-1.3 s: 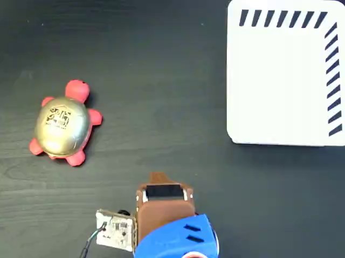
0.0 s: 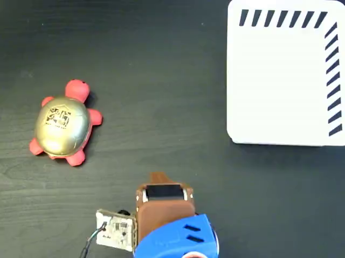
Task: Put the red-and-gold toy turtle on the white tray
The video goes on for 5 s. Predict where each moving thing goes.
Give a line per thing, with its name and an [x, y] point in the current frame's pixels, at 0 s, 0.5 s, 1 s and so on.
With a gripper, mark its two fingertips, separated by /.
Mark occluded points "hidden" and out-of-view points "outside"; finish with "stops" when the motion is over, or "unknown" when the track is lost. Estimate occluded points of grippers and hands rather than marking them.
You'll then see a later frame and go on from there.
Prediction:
brown robot gripper: [154, 174]/[161, 174] [127, 144]/[134, 141] [100, 114]/[107, 107] [73, 94]/[85, 83] [48, 110]/[78, 91] [37, 118]/[70, 96] [37, 120]/[72, 98] [40, 122]/[81, 100] [43, 124]/[89, 102] [45, 127]/[93, 107] [47, 131]/[98, 112]

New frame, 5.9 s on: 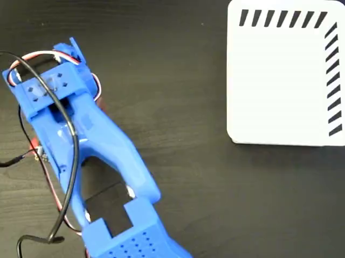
red-and-gold toy turtle: [65, 124] [67, 123] [66, 107] [65, 90] [143, 69] [226, 47] [297, 31] [288, 50] [290, 58] [292, 65] [292, 70]
brown robot gripper: [46, 132]/[96, 114] [47, 133]/[90, 118] [46, 117]/[87, 102] [44, 100]/[85, 84] [122, 72]/[163, 64] [205, 44]/[247, 43] [276, 22]/[319, 28] [266, 43]/[310, 53] [266, 51]/[312, 62] [268, 58]/[314, 71] [255, 63]/[299, 75]

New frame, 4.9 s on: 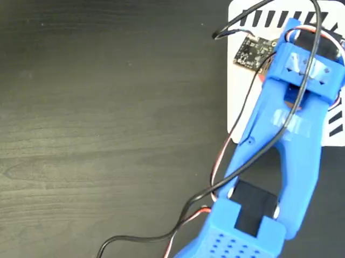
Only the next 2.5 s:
red-and-gold toy turtle: [293, 70] [290, 71] [287, 71] stops
brown robot gripper: [268, 64]/[315, 77] [219, 61]/[253, 69] [170, 58]/[190, 62] [134, 71]/[142, 72] [146, 151]/[154, 152] [149, 167]/[157, 167]

